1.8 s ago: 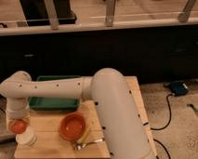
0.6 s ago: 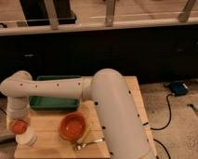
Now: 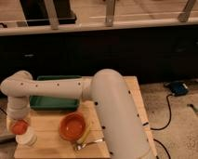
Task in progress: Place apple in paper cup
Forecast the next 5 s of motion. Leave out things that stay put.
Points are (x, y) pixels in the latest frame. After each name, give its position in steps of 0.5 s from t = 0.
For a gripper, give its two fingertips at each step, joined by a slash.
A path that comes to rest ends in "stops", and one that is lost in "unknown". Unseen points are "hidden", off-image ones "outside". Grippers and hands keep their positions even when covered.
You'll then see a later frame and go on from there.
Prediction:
red apple: (20, 127) (20, 127) (20, 127) (21, 127) (21, 128) (22, 128) (22, 128) (23, 128) stops

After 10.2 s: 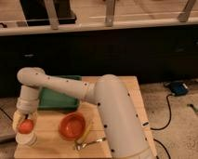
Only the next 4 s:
red apple: (26, 127) (26, 126) (27, 126) (27, 129) (27, 133) (26, 136) stops
robot gripper: (16, 131)/(33, 125) (16, 131)/(34, 125) (16, 131)/(34, 125) (14, 131)/(35, 125) (11, 132)/(36, 124) (7, 132)/(37, 124) stops

